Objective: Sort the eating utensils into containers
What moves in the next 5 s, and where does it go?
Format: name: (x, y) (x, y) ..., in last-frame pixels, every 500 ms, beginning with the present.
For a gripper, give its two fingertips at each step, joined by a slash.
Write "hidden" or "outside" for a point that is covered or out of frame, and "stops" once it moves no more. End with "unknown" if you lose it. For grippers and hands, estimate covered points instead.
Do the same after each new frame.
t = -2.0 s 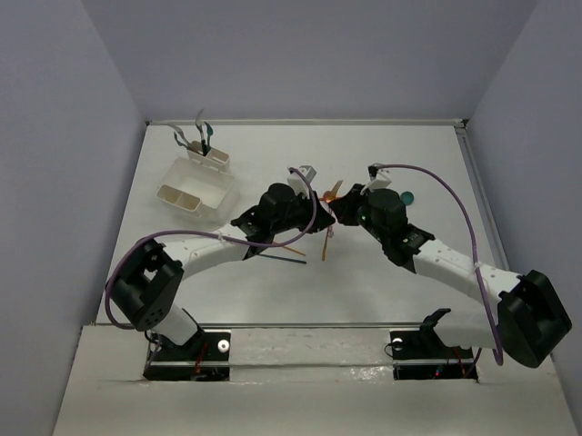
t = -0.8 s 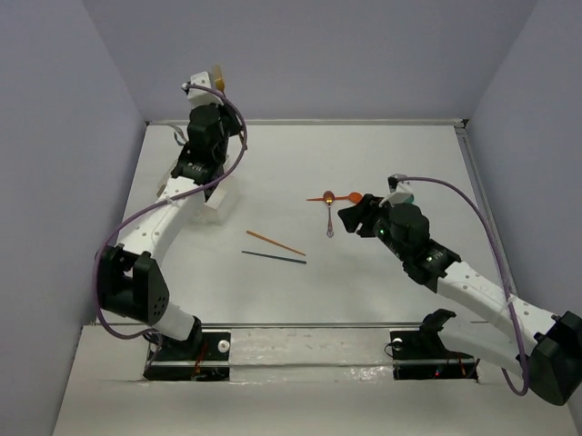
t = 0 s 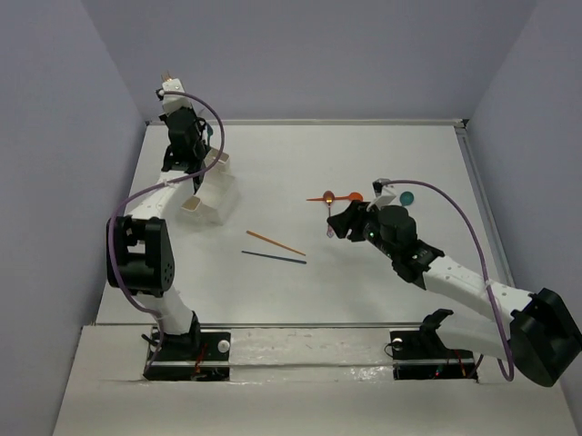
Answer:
gold fork: (179, 107) (181, 110) hidden hidden hidden hidden (184, 128) stops
iridescent metal spoon: (329, 213) (329, 213) (329, 213) (329, 213) (329, 213) (329, 213) (329, 213) (329, 213) (329, 213) (331, 212) (324, 195)
robot's left gripper: (180, 110)/(180, 110) (184, 112)/(184, 112) (186, 120)/(187, 120) (175, 123)/(201, 114) (181, 85)/(215, 75) (182, 92)/(216, 82) (164, 169)/(198, 168) (178, 189)/(211, 189) (155, 182)/(188, 181) (157, 176)/(190, 174) (158, 177)/(191, 174)
robot's right gripper: (329, 216)/(342, 216) (324, 221)/(336, 220) (318, 220)/(331, 218) (316, 215)/(329, 213) (318, 221)/(331, 220) (329, 214)/(340, 213) (327, 213)/(339, 212) (327, 208)/(337, 207) (330, 211)/(336, 211) (332, 209)/(332, 209) (326, 188)/(326, 188)

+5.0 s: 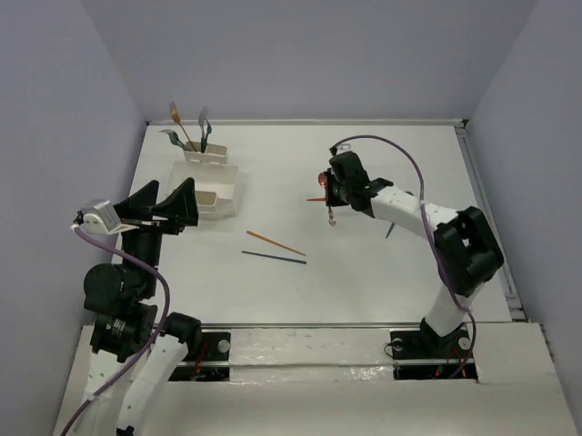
iridescent metal spoon: (327, 197) (266, 168) (195, 163) (175, 167) (177, 178) (179, 193) (180, 200) stops
robot's right gripper: (329, 196)/(329, 196) (262, 166)/(262, 166) (191, 162)/(191, 162) (172, 168)/(172, 168) (174, 176)/(174, 176) (171, 181)/(175, 177) (173, 187)/(179, 181) (233, 153)/(244, 148) (334, 193)/(353, 196) (332, 200)/(354, 205) (333, 186)/(352, 191)

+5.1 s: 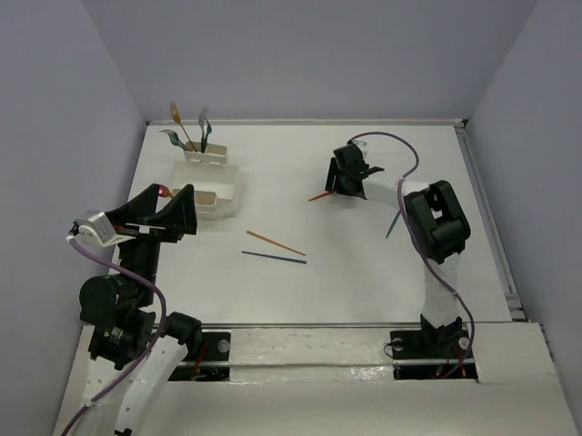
orange spoon: (336, 191) (339, 187) (338, 184) (309, 169) (231, 157) (175, 158) (171, 168) (175, 176) (175, 186) (174, 190) (174, 191)
robot's right gripper: (333, 185)/(352, 189) (338, 182)/(348, 183) (340, 182)/(341, 182) (337, 183)/(338, 183) (232, 149)/(233, 148) (168, 157)/(169, 156) (166, 160)/(167, 159) (170, 169)/(172, 168) (171, 184)/(180, 174) (177, 175)/(189, 164) (357, 177)/(364, 179)

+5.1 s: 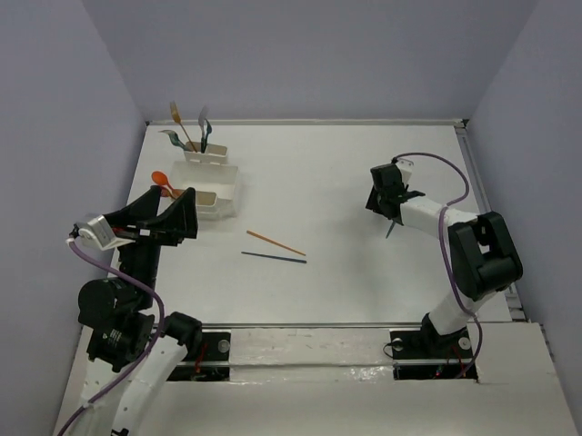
teal spoon: (399, 213) (399, 213) (396, 211) (341, 198) (261, 181) (181, 164) (176, 172) (183, 184) (179, 191) stops
robot's right gripper: (375, 201)/(389, 205) (394, 207)/(406, 213) (397, 205)/(400, 207) (331, 182)/(331, 182) (213, 148)/(213, 148) (169, 156)/(169, 156) (172, 163)/(172, 163) (178, 183)/(179, 181) (174, 186)/(185, 175) (245, 194)/(252, 190) (268, 240)/(279, 231)

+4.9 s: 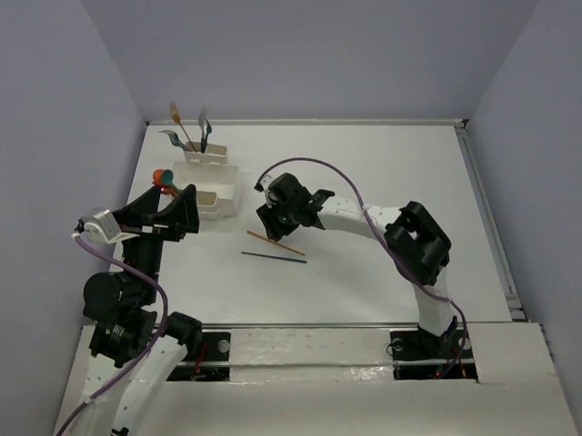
orange chopstick: (276, 243) (276, 243) (278, 240) (276, 238) (286, 199) (242, 128) (210, 150) (203, 167) (199, 180) (193, 194) (193, 194)
robot's right gripper: (268, 235)/(279, 227) (265, 239)/(275, 230) (264, 235)/(268, 231) (265, 226)/(266, 226) (276, 187)/(276, 187) (241, 110)/(242, 110) (213, 123)/(213, 122) (198, 155)/(198, 155) (196, 163)/(196, 163) (196, 181)/(205, 170) (233, 210)/(240, 201)

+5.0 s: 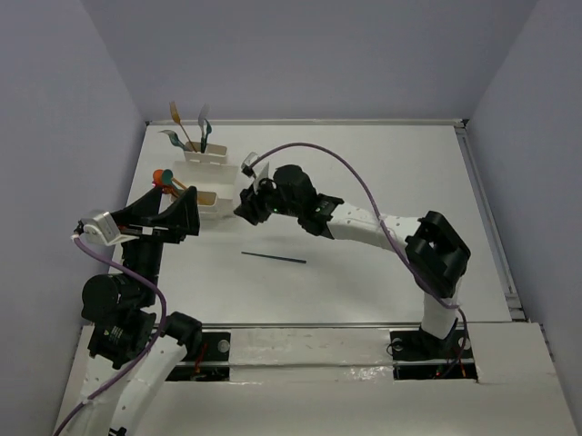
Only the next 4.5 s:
dark teal chopstick: (274, 257) (274, 257) (272, 259) (251, 232) (216, 185) (198, 172) (188, 166) (192, 173) (194, 185) (195, 191)
robot's right gripper: (233, 211)/(240, 201) (259, 252)/(267, 239) (261, 254)/(263, 252) (266, 245)/(266, 245) (211, 172)/(211, 172) (173, 155)/(173, 155) (184, 155)/(184, 155) (186, 160)/(186, 160) (187, 170)/(191, 165) (219, 184)/(241, 163)

